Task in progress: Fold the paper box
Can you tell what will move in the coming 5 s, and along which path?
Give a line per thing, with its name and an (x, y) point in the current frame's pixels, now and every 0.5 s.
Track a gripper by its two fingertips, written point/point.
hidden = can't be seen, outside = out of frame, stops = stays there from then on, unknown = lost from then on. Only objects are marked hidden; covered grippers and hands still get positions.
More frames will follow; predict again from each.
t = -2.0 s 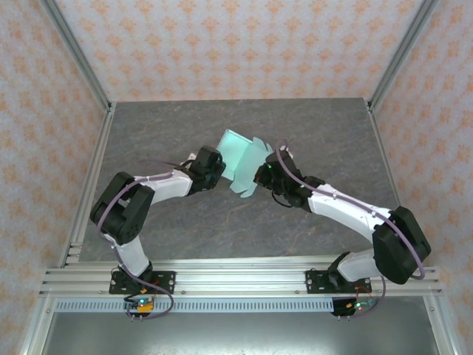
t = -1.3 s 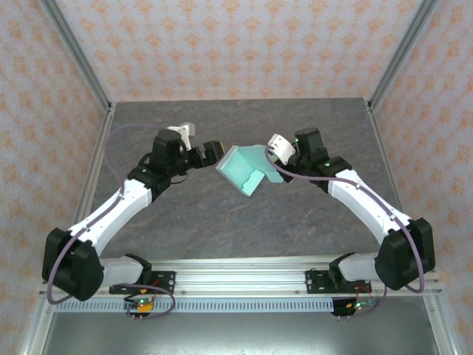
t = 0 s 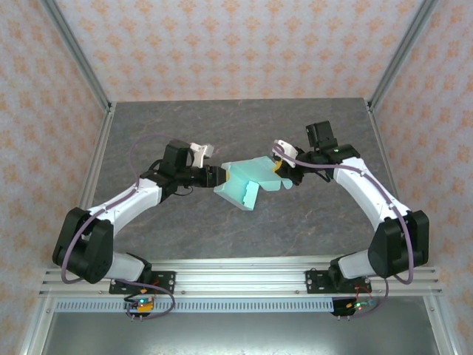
mint green paper box: (249, 181) (247, 169) (252, 155) (255, 156) (258, 157) (260, 157) (260, 156) (264, 161) (257, 160) stops
robot's left gripper: (222, 176)/(229, 176) (221, 169)/(228, 166) (225, 158)/(231, 154) (229, 157)/(234, 153) (232, 161)/(237, 157) (234, 161)/(239, 158) (233, 157)/(237, 154) (233, 162)/(240, 157) (229, 171)/(241, 164) (223, 174)/(237, 170) (223, 173)/(238, 168)
robot's right gripper: (273, 170)/(273, 170) (276, 150)/(293, 140) (280, 169)/(291, 172) (267, 168)/(273, 172) (257, 175)/(262, 178) (255, 177)/(262, 179) (257, 176)/(263, 176) (262, 176)/(273, 176) (269, 173)/(279, 174) (273, 171)/(284, 174) (270, 171)/(275, 173)

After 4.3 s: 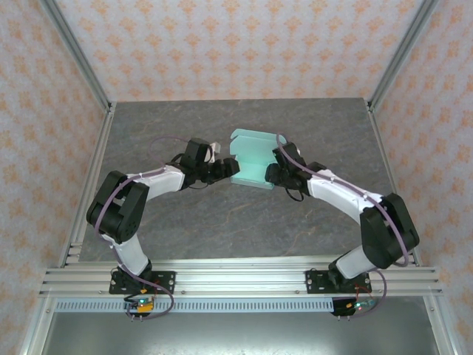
mint green paper box: (255, 160) (256, 159) (256, 154) (253, 151) (249, 149) (249, 147) (251, 145) (254, 148) (253, 143) (252, 135) (252, 137)
robot's left gripper: (225, 175)/(239, 169) (223, 174)/(238, 169) (220, 176)/(235, 171) (226, 165)/(236, 160) (227, 161)/(232, 157) (227, 162)/(233, 158) (229, 162)/(234, 158) (229, 161)/(234, 156) (232, 159)/(237, 154) (234, 153)/(237, 146) (237, 151)/(240, 145)
robot's right gripper: (271, 174)/(283, 177) (270, 173)/(279, 176) (271, 172)/(273, 173) (265, 167)/(267, 167) (260, 162)/(271, 166) (262, 157)/(271, 158) (261, 157)/(265, 158) (263, 156)/(268, 157) (274, 144)/(289, 155) (278, 137)/(277, 156) (274, 129)/(270, 143)

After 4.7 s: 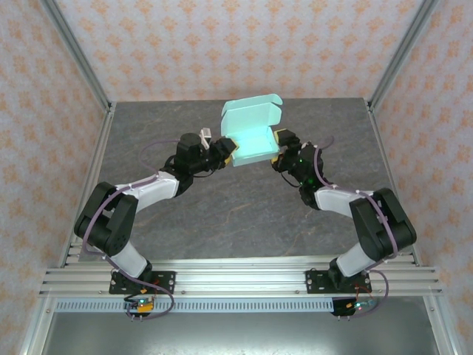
mint green paper box: (251, 132) (252, 140) (253, 147) (253, 155) (250, 160) (250, 160) (247, 161) (248, 171) (248, 174) stops
robot's left gripper: (235, 152)/(238, 146) (237, 150)/(240, 144) (237, 152)/(239, 146) (233, 169)/(238, 163) (223, 174)/(238, 167) (211, 153)/(228, 151) (222, 150)/(229, 150) (228, 163)/(234, 163) (227, 178)/(236, 176) (208, 171)/(227, 163) (216, 152)/(231, 148)
robot's right gripper: (276, 132)/(272, 148) (273, 130)/(270, 143) (271, 135)/(270, 143) (275, 152)/(281, 166) (275, 149)/(292, 151) (266, 145)/(279, 141) (265, 148)/(271, 147) (264, 165)/(269, 164) (265, 179)/(275, 179) (280, 165)/(296, 173) (270, 147)/(285, 158)

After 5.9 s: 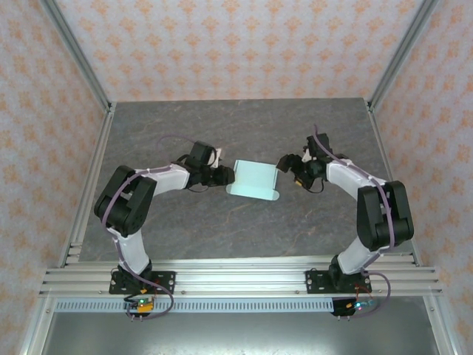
robot's left gripper: (226, 180)/(233, 179) (227, 178)/(232, 176) (214, 169)/(228, 168) (235, 176)/(245, 201) (242, 179)/(245, 191) (240, 184)/(242, 194) (241, 182)/(243, 193) (242, 182)/(243, 194) (243, 183)/(244, 194) (244, 181)/(245, 191) (241, 177)/(245, 192)
robot's right gripper: (279, 169)/(294, 180) (265, 165)/(274, 177) (267, 165)/(270, 174) (271, 173)/(274, 184) (270, 174)/(275, 188) (285, 159)/(291, 177) (285, 172)/(301, 170) (278, 178)/(286, 174) (274, 180)/(278, 178) (274, 174)/(276, 174) (279, 178)/(281, 178)

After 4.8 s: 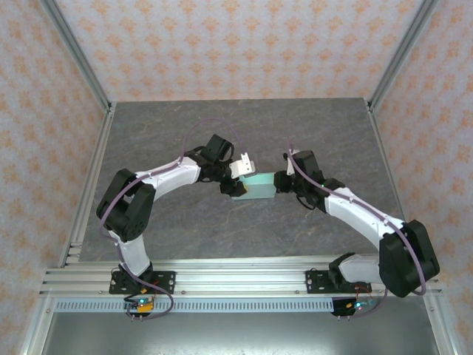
mint green paper box: (254, 186) (257, 182) (260, 177) (264, 180) (264, 179) (266, 178) (275, 167) (274, 162) (260, 168) (257, 171) (257, 170)
robot's left gripper: (244, 178)/(246, 190) (227, 165)/(239, 184) (226, 165)/(237, 173) (244, 165)/(246, 167) (244, 167)/(245, 167) (247, 165)/(247, 165) (253, 159)/(253, 159) (252, 155)/(252, 155) (235, 153)/(236, 154) (222, 152)/(234, 161) (231, 169)/(239, 172)
robot's right gripper: (277, 178)/(279, 178) (282, 176)/(284, 176) (286, 171)/(288, 171) (286, 173)/(288, 173) (286, 172)/(289, 172) (282, 171)/(289, 172) (278, 168)/(295, 170) (303, 158)/(324, 164) (282, 149)/(298, 146) (275, 163)/(288, 159) (271, 158)/(277, 156)

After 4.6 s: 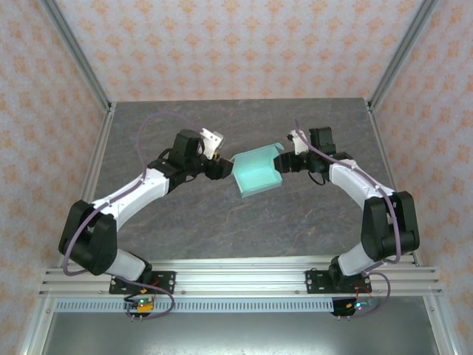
mint green paper box: (257, 171) (256, 170) (258, 173) (259, 176) (260, 179) (260, 180) (261, 181) (264, 184) (267, 186) (267, 190) (266, 192)
robot's left gripper: (219, 156)/(232, 164) (231, 167)/(237, 169) (234, 164)/(235, 164) (225, 171)/(241, 176) (208, 131)/(229, 125) (233, 162)/(244, 153) (241, 167)/(248, 161) (245, 171)/(252, 165) (248, 174)/(255, 167) (244, 186)/(252, 183) (247, 183)/(253, 181)
robot's right gripper: (275, 162)/(288, 158) (270, 157)/(274, 156) (271, 171)/(276, 170) (281, 174)/(299, 178) (284, 141)/(298, 154) (277, 157)/(285, 171) (277, 163)/(283, 174) (280, 169)/(286, 179) (280, 170)/(287, 180) (286, 180)/(297, 191) (280, 187)/(294, 197)

